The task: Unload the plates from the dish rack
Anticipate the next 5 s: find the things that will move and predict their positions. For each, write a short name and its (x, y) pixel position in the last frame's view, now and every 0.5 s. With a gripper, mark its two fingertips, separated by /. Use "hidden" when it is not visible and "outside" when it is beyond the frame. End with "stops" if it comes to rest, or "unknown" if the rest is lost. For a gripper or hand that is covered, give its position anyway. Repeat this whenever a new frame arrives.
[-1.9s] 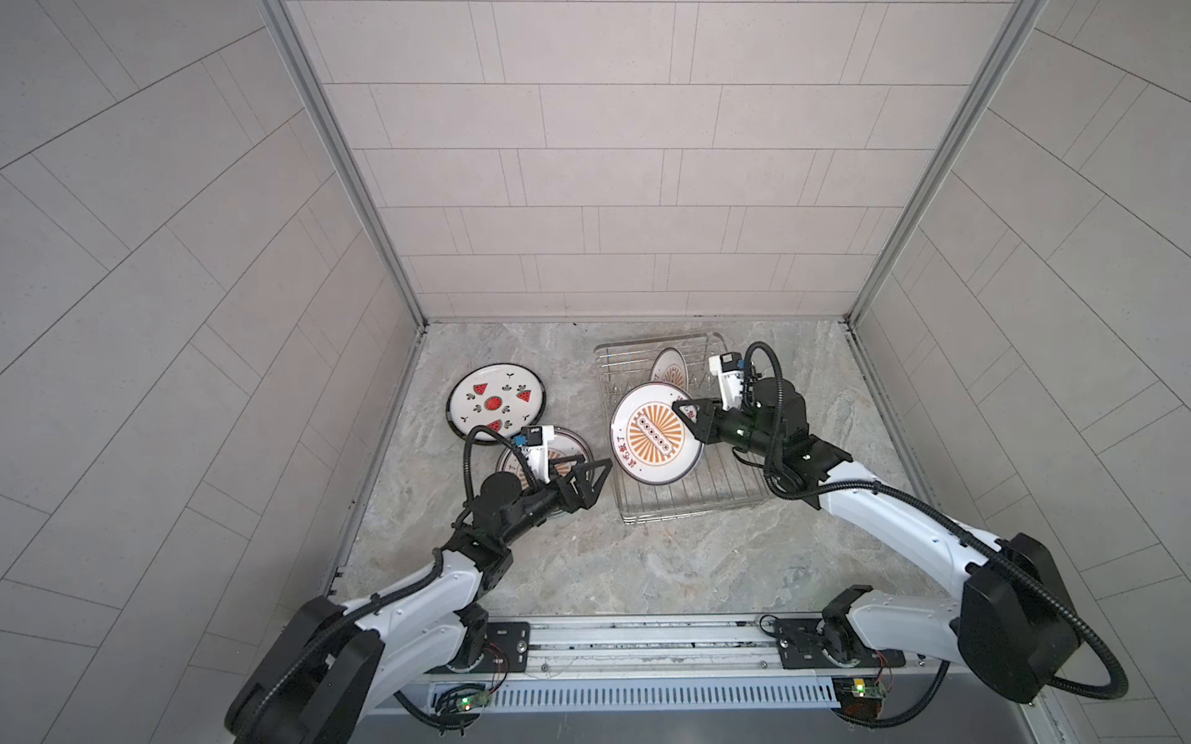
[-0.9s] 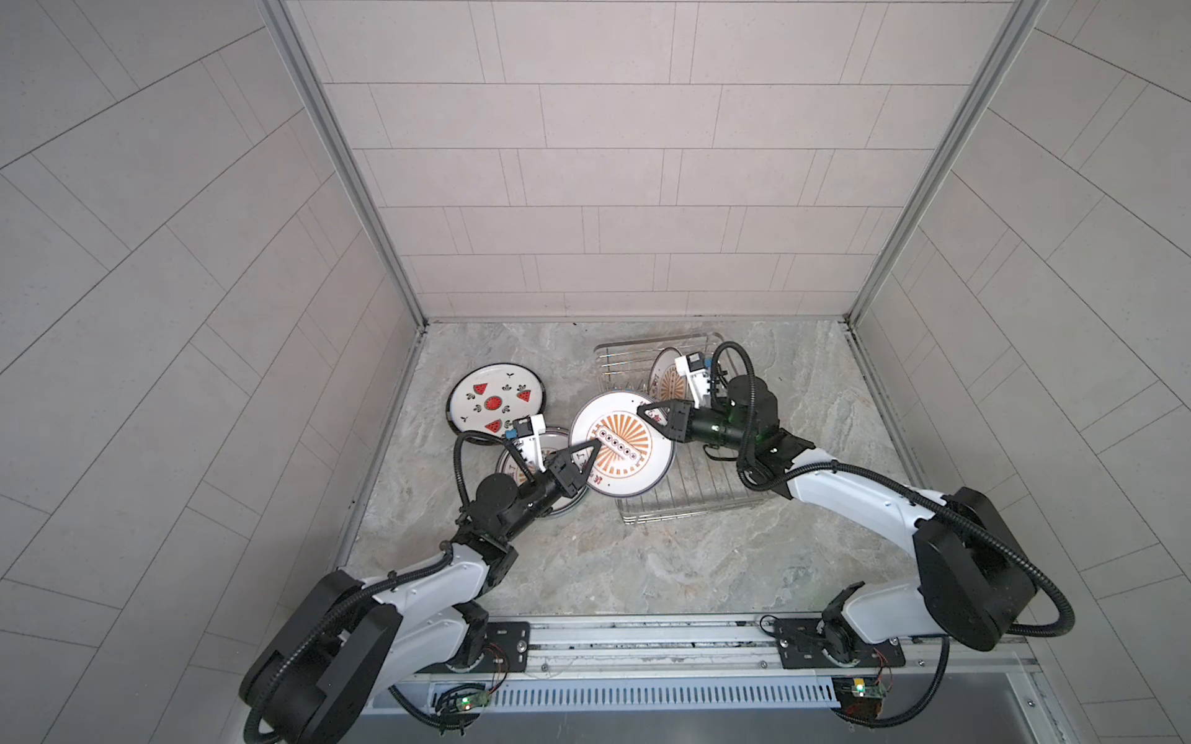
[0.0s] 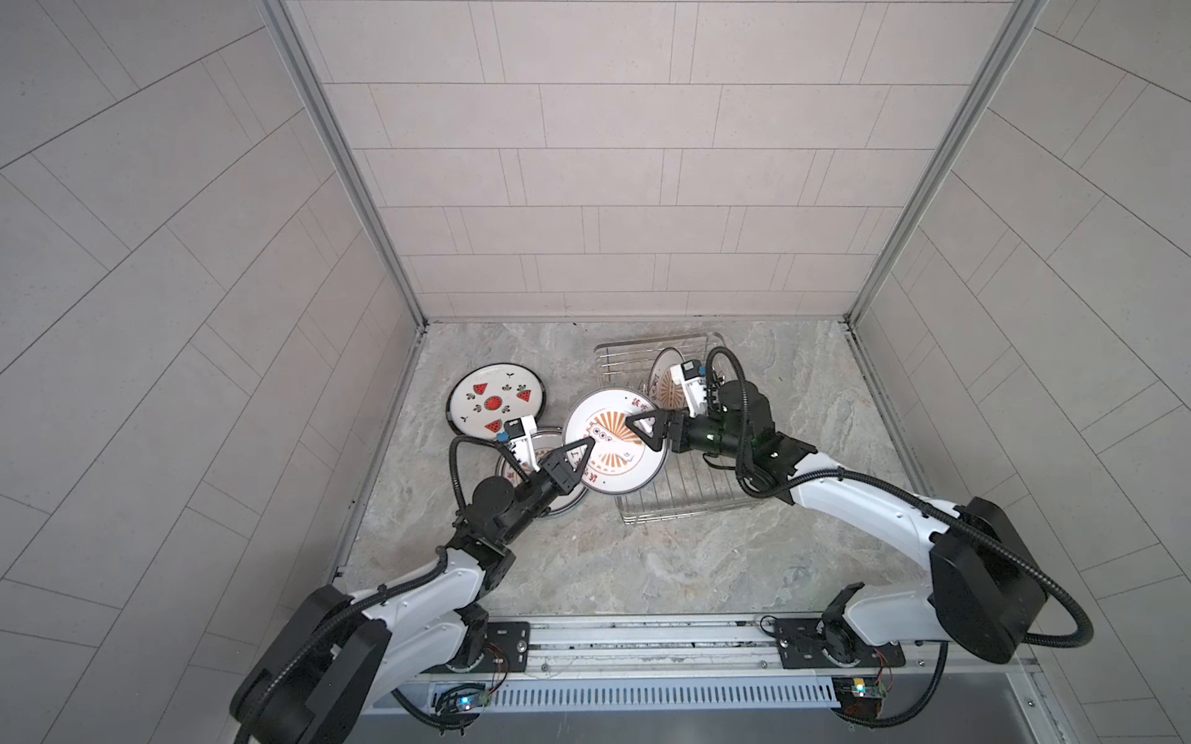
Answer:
white plate with orange sunburst: (614, 441) (582, 440) (553, 450) (542, 460) (538, 465) (538, 473) stops
left gripper: (594, 439)/(590, 446) (561, 443)/(560, 451) (534, 455)/(534, 463) (524, 465)/(526, 473) (521, 471)/(525, 478) (524, 474)/(527, 483) (528, 478)/(530, 487) (533, 481)/(532, 489) (538, 484)/(534, 491) (520, 458)/(534, 481) (557, 442)/(562, 472)
right gripper: (625, 418)/(646, 430) (630, 433)/(660, 469) (620, 459)/(653, 495) (612, 462)/(645, 497) (608, 458)/(638, 493) (602, 456)/(631, 490) (598, 458)/(625, 491) (596, 461)/(622, 494) (594, 465)/(618, 497) (597, 458)/(622, 492) (642, 435)/(659, 476)

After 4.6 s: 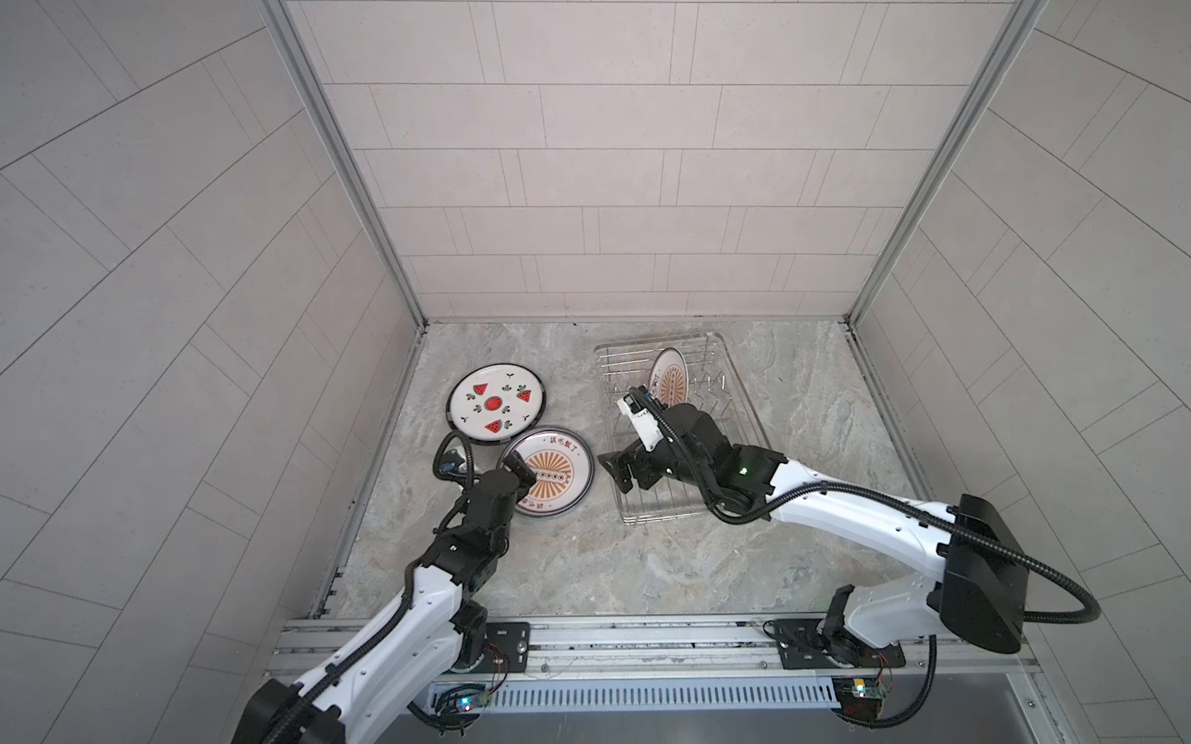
white plate with orange sunburst: (668, 387) (668, 387) (668, 387) (668, 387) (668, 387) (668, 387) (673, 383) (683, 381) (688, 392) (666, 414) (625, 444)
left gripper: (515, 452)/(534, 478) (568, 439)/(569, 471) (576, 447)/(599, 464) (580, 448)/(612, 460) (579, 445)/(612, 456) (579, 445)/(612, 456) (576, 442)/(610, 452) (573, 442)/(608, 450) (574, 445)/(610, 453) (580, 448)/(612, 457) (594, 453)/(603, 459)
right gripper: (597, 456)/(623, 491) (653, 430)/(668, 472) (692, 399)/(698, 441) (697, 378)/(699, 416) (674, 366)/(677, 400) (659, 374)/(664, 400) (665, 376)/(668, 396) (684, 380)/(687, 391) (702, 386)/(707, 394) (688, 401)/(693, 408) (644, 426)/(649, 432)

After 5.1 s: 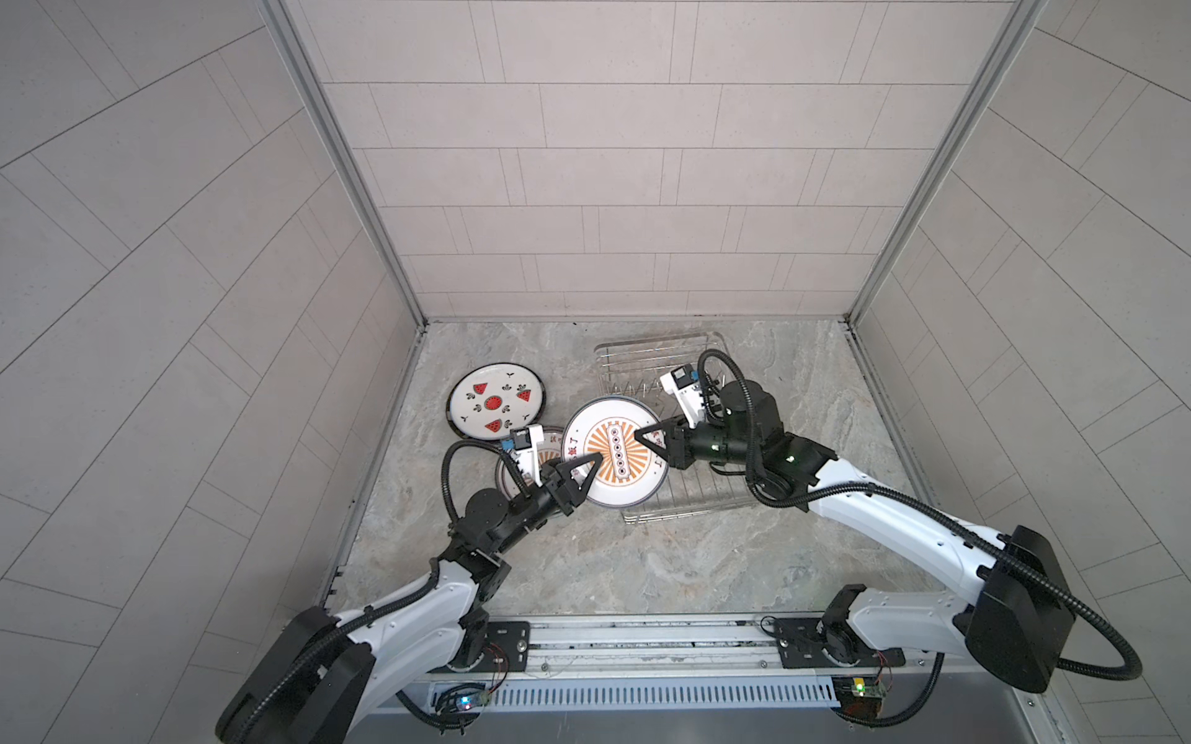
white plate with orange sunburst: (616, 450) (616, 452) (580, 443) (549, 447) (538, 460) (539, 470) stops
left gripper: (597, 454)/(601, 459) (597, 459)/(595, 465) (564, 453)/(564, 460) (536, 459)/(537, 466) (528, 470)/(530, 477) (530, 475)/(532, 483) (526, 475)/(529, 484) (520, 479)/(530, 496) (513, 475)/(527, 496) (497, 428)/(520, 456) (445, 434)/(468, 449)
right gripper: (635, 432)/(640, 437) (627, 428)/(649, 439) (628, 448)/(657, 479) (618, 469)/(651, 507) (608, 478)/(640, 515) (607, 478)/(637, 515) (607, 477)/(636, 515) (608, 478)/(638, 515) (617, 469)/(647, 511) (745, 409)/(745, 449) (805, 408)/(797, 442)

